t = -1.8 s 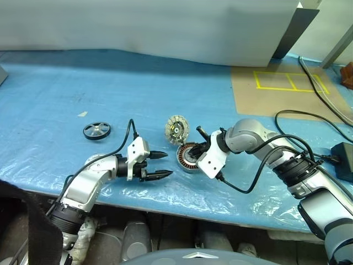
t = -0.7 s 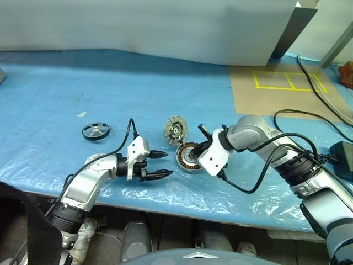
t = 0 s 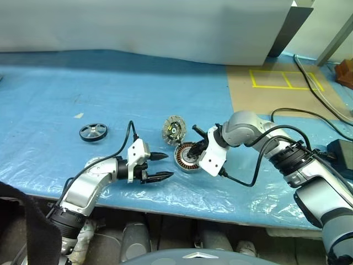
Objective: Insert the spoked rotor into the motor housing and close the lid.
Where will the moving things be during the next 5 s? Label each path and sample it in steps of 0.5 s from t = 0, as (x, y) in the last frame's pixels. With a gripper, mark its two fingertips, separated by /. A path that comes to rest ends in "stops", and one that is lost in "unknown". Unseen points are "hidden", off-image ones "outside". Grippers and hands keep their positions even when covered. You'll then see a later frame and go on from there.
spoked rotor: (93, 132) (93, 132) (93, 132) (93, 132) (93, 132) (93, 132) (93, 132) (93, 132) (93, 132) (93, 132) (101, 128)
round gray motor lid: (174, 130) (174, 130) (174, 130) (174, 130) (174, 130) (174, 130) (174, 130) (174, 130) (174, 130) (174, 130) (181, 131)
left gripper: (169, 156)/(174, 173) (169, 156)/(174, 173) (169, 156)/(174, 173) (169, 156)/(174, 173) (169, 156)/(174, 173) (169, 156)/(174, 173) (169, 156)/(174, 173) (169, 156)/(174, 173) (169, 156)/(174, 173) (161, 145)/(168, 159) (93, 116)/(100, 132)
right gripper: (194, 127)/(188, 155) (192, 125)/(187, 151) (191, 126)/(185, 151) (190, 131)/(183, 149) (182, 143)/(180, 147) (182, 142)/(180, 146) (180, 144)/(178, 148) (179, 142)/(177, 146) (178, 139)/(177, 143) (191, 129)/(191, 131) (197, 132)/(197, 134)

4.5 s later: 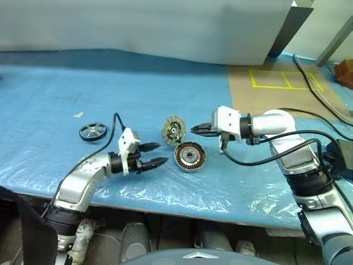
spoked rotor: (93, 132) (101, 128) (98, 129) (100, 128) (100, 128) (100, 129) (99, 129) (119, 124) (130, 121) (131, 120) (133, 119)
motor housing with copper coils: (190, 157) (196, 159) stops
round gray motor lid: (174, 130) (181, 131) (180, 131) (181, 131) stops
left gripper: (161, 145)/(168, 159) (93, 116)/(100, 132) (106, 110)/(105, 128) (104, 104)/(108, 123) (99, 106)/(104, 124) (99, 115)/(102, 130) (99, 119)/(100, 132) (124, 113)/(124, 129) (138, 98)/(138, 117) (132, 97)/(134, 115) (125, 107)/(129, 121)
right gripper: (191, 129)/(191, 131) (197, 132)/(197, 134) (191, 134)/(191, 136) (194, 139)/(194, 141) (193, 140)/(193, 142) (193, 141)/(193, 143) (195, 141)/(195, 143) (195, 138)/(195, 141) (202, 132)/(202, 134) (206, 133)/(206, 136) (204, 141)/(204, 144)

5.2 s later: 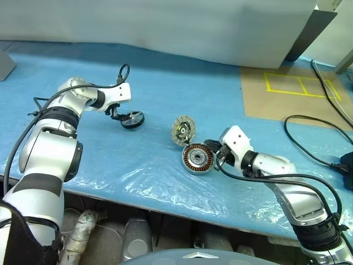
spoked rotor: (132, 120) (132, 120) (131, 121) (135, 122) (154, 127) (165, 129) stops
left gripper: (125, 104)/(131, 117) (129, 113)/(132, 124) (132, 118)/(133, 127) (136, 118)/(136, 127) (144, 117)/(144, 126) (157, 106)/(157, 117) (164, 108)/(167, 124) (164, 116)/(167, 133) (165, 120)/(165, 136) (165, 124)/(164, 137) (165, 127)/(165, 135)
right gripper: (204, 141)/(204, 144) (205, 145)/(205, 148) (206, 148)/(206, 150) (206, 147)/(206, 149) (211, 140)/(211, 142) (214, 133)/(214, 136) (214, 137)/(214, 139) (216, 141)/(216, 144) (216, 143)/(216, 145) (215, 145)/(215, 147) (216, 146)/(216, 148)

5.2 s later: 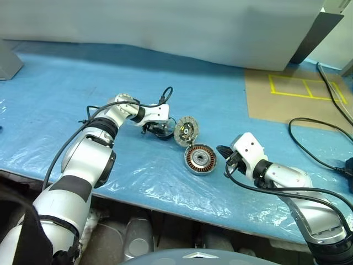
spoked rotor: (165, 128) (164, 129) (159, 123) (167, 119) (203, 138) (202, 147) (199, 153) (200, 160) stops
left gripper: (165, 128)/(165, 134) (164, 127)/(164, 134) (159, 117)/(159, 126) (166, 113)/(166, 123) (202, 132)/(201, 142) (202, 140)/(199, 150) (199, 145)/(195, 156) (203, 134)/(193, 153) (177, 116)/(176, 133) (148, 120)/(154, 130) (153, 119)/(159, 130)
right gripper: (216, 147)/(216, 149) (216, 146)/(216, 148) (214, 141)/(214, 143) (220, 128)/(220, 130) (240, 110)/(240, 113) (241, 114)/(241, 117) (242, 119)/(241, 121) (233, 124)/(232, 126) (212, 135)/(212, 137) (196, 147)/(196, 150) (197, 149)/(197, 151)

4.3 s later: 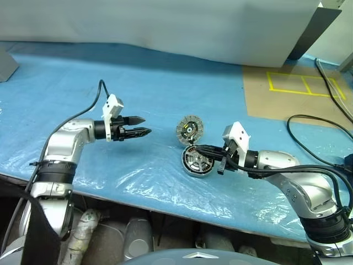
round gray motor lid: (190, 130) (189, 131) (189, 132) (189, 132) (189, 132) (194, 136) (202, 151) (204, 159) (203, 160) (201, 159) (199, 158)
left gripper: (146, 120)/(152, 130) (151, 119)/(157, 130) (157, 118)/(163, 130) (163, 117)/(169, 127) (173, 113)/(180, 122) (192, 115)/(198, 127) (207, 135)/(208, 151) (206, 136)/(205, 154) (191, 110)/(191, 127) (152, 133)/(156, 145) (141, 146)/(146, 157)
right gripper: (195, 147)/(195, 149) (196, 148)/(196, 150) (198, 150)/(198, 152) (198, 150)/(198, 152) (200, 147)/(200, 149) (217, 139)/(217, 142) (232, 132)/(232, 134) (226, 133)/(226, 135) (211, 142)/(211, 144) (207, 146)/(200, 162) (203, 147)/(194, 167)

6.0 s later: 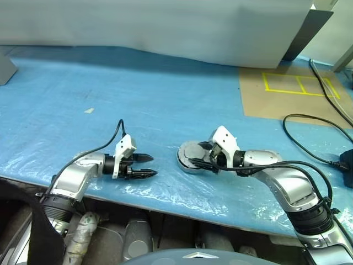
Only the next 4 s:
motor housing with copper coils: (193, 159) (189, 156) stops
round gray motor lid: (194, 155) (190, 153) stops
left gripper: (154, 158)/(158, 173) (156, 160)/(160, 174) (156, 161)/(161, 174) (162, 156)/(166, 170) (169, 150)/(174, 165) (174, 146)/(180, 160) (173, 146)/(178, 156) (174, 148)/(176, 152) (175, 149)/(177, 151)
right gripper: (197, 144)/(188, 160) (195, 141)/(185, 158) (188, 140)/(179, 156) (188, 140)/(179, 157) (189, 140)/(180, 157) (189, 140)/(180, 157) (188, 140)/(178, 157) (188, 141)/(179, 158) (190, 140)/(180, 159)

